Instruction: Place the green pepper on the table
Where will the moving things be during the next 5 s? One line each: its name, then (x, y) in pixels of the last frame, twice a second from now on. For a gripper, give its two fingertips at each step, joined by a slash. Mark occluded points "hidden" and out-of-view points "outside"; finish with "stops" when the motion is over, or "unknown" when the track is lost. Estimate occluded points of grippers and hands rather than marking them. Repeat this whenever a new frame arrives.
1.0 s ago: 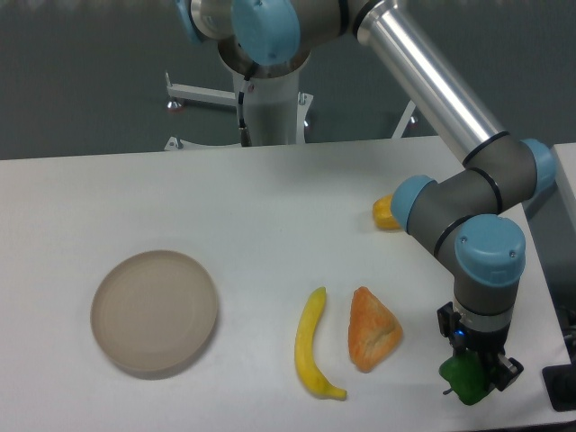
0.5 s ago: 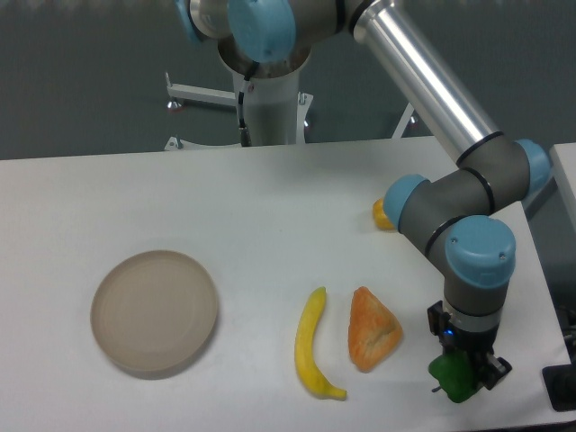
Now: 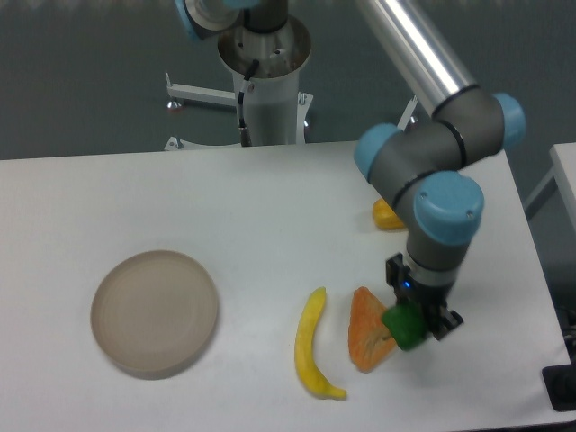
green bell pepper: (407, 326) (365, 264) (331, 254) (319, 246) (311, 243) (308, 244) (306, 245) stops
gripper: (429, 339)/(412, 320) (382, 272)/(369, 254) (342, 261)/(331, 244) (332, 254)/(320, 236) (325, 248)/(311, 232) (321, 250)/(308, 234) (319, 250)/(305, 234) (319, 252)/(304, 235) (319, 253)/(303, 235) (320, 255)/(302, 234) (322, 257)/(302, 233)

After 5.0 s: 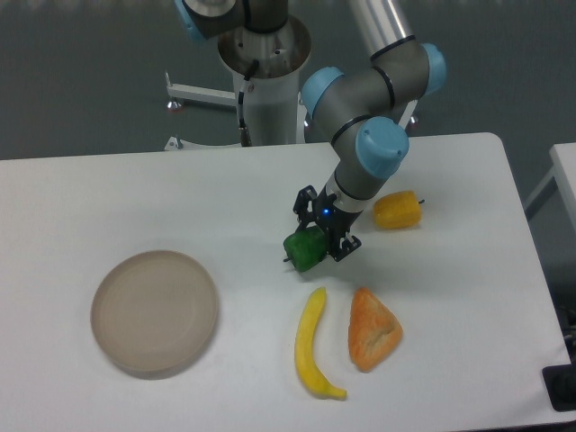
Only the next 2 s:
gripper: (322, 257)/(302, 233) (324, 259)/(302, 232) (337, 260)/(307, 227) (390, 260)/(355, 227) (441, 264)/(401, 232)

